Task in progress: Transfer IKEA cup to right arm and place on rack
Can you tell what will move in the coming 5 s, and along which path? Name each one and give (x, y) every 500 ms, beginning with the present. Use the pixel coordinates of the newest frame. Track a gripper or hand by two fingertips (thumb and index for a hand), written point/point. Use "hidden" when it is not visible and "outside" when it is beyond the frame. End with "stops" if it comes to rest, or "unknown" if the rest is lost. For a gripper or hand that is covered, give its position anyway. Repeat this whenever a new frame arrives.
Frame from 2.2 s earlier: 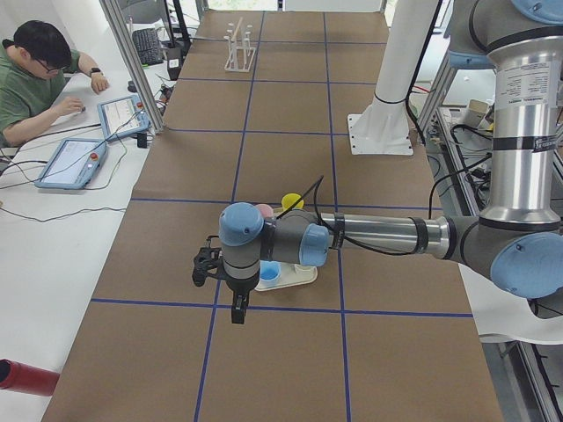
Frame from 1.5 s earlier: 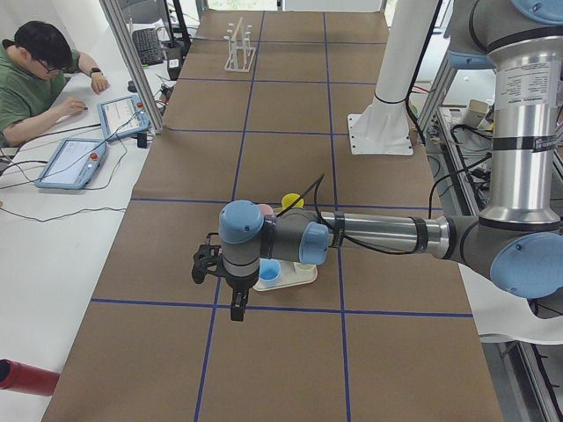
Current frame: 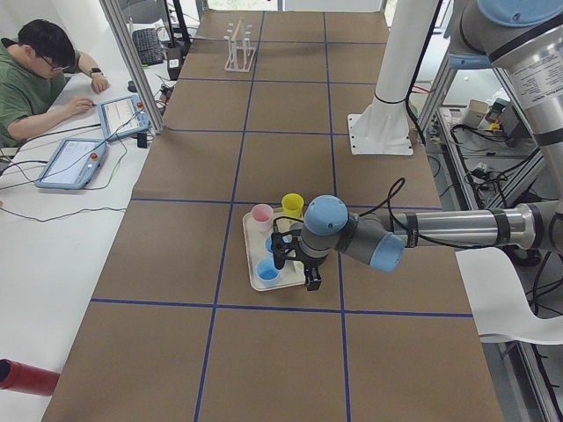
cream cup: (304, 266) (304, 266) (304, 266) (304, 266) (304, 266) (305, 266) (307, 259) (307, 243) (279, 220) (251, 197) (226, 171)
hand on the left: (89, 102)/(94, 105) (86, 103)/(91, 106) (83, 104)/(87, 108) (80, 105)/(85, 109) (82, 104)/(87, 108) (84, 104)/(89, 108) (82, 105)/(88, 109) (80, 105)/(85, 110) (78, 103)/(83, 105) (76, 101)/(81, 100) (75, 99)/(80, 97)
robot's left gripper: (307, 284)/(303, 254) (307, 282)/(302, 255) (305, 279)/(303, 254) (309, 281)/(307, 259) (310, 283)/(309, 265) (310, 274)/(310, 273) (311, 271)/(311, 270) (311, 254)/(311, 253) (286, 218)/(285, 217) (249, 193)/(248, 192) (232, 174)/(232, 174)
robot's right gripper: (270, 3)/outside (269, 5)/(269, 0) (267, 7)/(267, 2) (267, 6)/(267, 2) (267, 6)/(266, 2) (266, 6)/(266, 1) (263, 5)/(263, 0) (258, 10)/(258, 6) (251, 15)/(252, 11) (245, 30)/(247, 26) (238, 46)/(242, 44)

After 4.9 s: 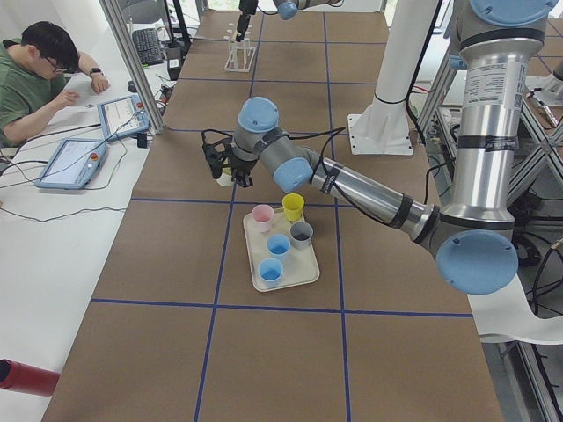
cream cup: (226, 177) (224, 125) (224, 83) (230, 66) (235, 57) (240, 55) (244, 53) (246, 53) (247, 53) (246, 51) (240, 43)
hand on the left: (75, 98)/(79, 96) (78, 101)/(83, 102) (82, 103)/(87, 107) (87, 99)/(91, 103) (89, 97)/(93, 102) stops
robot's left gripper: (234, 178)/(234, 177) (226, 136)/(225, 135) (237, 91)/(237, 90) (242, 71)/(241, 70) (243, 65)/(242, 65) (247, 64)/(247, 64) (253, 63)/(252, 62) (255, 58)/(254, 57) (256, 57)/(255, 57) (259, 59)/(255, 54) (264, 68)/(253, 53)
robot's right gripper: (239, 44)/(242, 42) (231, 47)/(238, 51) (228, 37)/(237, 49) (236, 36)/(245, 52) (241, 40)/(249, 56) (242, 42)/(250, 58) (242, 43)/(250, 59) (242, 44)/(251, 61) (243, 45)/(251, 61) (243, 49)/(250, 61) (240, 43)/(246, 55)

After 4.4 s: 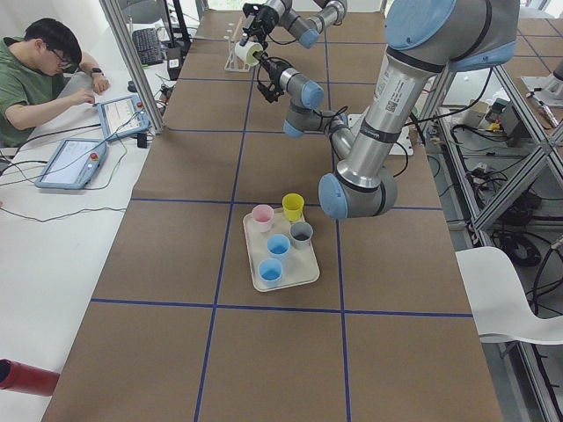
cream cup: (248, 53) (242, 45) (236, 38) (229, 29) (221, 19) (220, 15) (218, 10) (217, 6) (221, 10) (225, 14) (229, 18)
hand on the left: (90, 98)/(94, 103) (91, 97)/(96, 101) (92, 96)/(97, 99) (94, 96)/(100, 99) (97, 96)/(103, 99) (95, 95)/(100, 96) (92, 94)/(96, 93) (90, 92)/(93, 90) (90, 95)/(94, 95) (91, 98)/(95, 101) (91, 101)/(96, 105)
robot's left gripper: (257, 57)/(256, 56) (263, 65)/(253, 51) (262, 78)/(254, 59) (256, 97)/(253, 73) (235, 123)/(230, 96) (235, 167)/(233, 138) (238, 177)/(237, 148) stops
robot's right gripper: (243, 49)/(250, 61) (242, 46)/(248, 58) (233, 35)/(237, 46) (222, 28)/(226, 32) (220, 23)/(223, 20) (212, 3)/outside (212, 2)/outside (216, 9)/(219, 0) (220, 17)/(223, 9) (224, 19)/(226, 11) (226, 21)/(228, 13)

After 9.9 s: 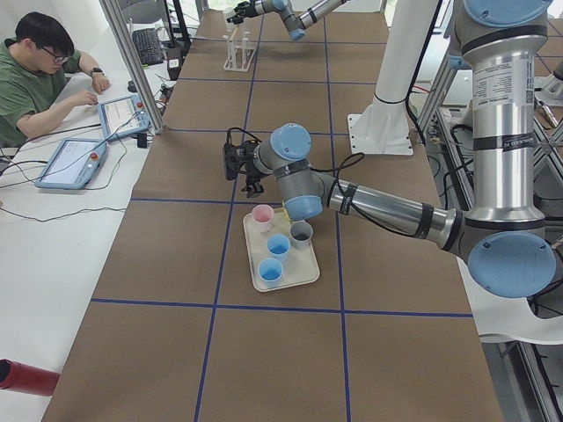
cream cup: (230, 18) (230, 22) (230, 26) stops
robot's left gripper: (244, 190)/(241, 161) (244, 190)/(241, 161) (244, 190)/(241, 161) (243, 190)/(240, 162) (243, 196)/(240, 167) (247, 227)/(246, 198) (276, 249)/(275, 221) (297, 247)/(296, 220) (309, 254)/(305, 228) (306, 244)/(300, 221) (303, 250)/(297, 228)
robot's right gripper: (228, 22)/(231, 14) (229, 22)/(232, 14) (229, 22)/(233, 12) (225, 13)/(229, 4) outside outside (218, 1)/outside (220, 7)/(224, 4) stops

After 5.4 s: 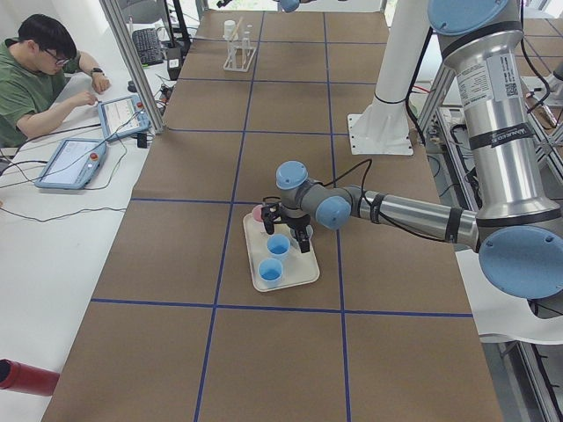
grey cup: (301, 236) (301, 236) (301, 236) (301, 236) (303, 237) (308, 233) (320, 219) (302, 190) (280, 158) (256, 133) (234, 115)
robot's left gripper: (304, 252)/(298, 229) (308, 253)/(302, 231) (311, 254)/(306, 233) (310, 251)/(307, 240) (308, 246)/(308, 244) (311, 242)/(311, 241) (327, 231)/(327, 230) (315, 197)/(314, 196) (281, 152)/(281, 152) (258, 131)/(257, 130) (243, 120)/(242, 119)
robot's right gripper: (219, 9)/(224, 8) (219, 9)/(223, 7) (219, 9)/(223, 7) (219, 8)/(224, 7) (220, 9)/(224, 7) (220, 9)/(224, 7) (221, 11)/(226, 9) (224, 13)/(229, 11) (227, 15)/(231, 13) (228, 18)/(232, 19) (229, 27)/(235, 33)

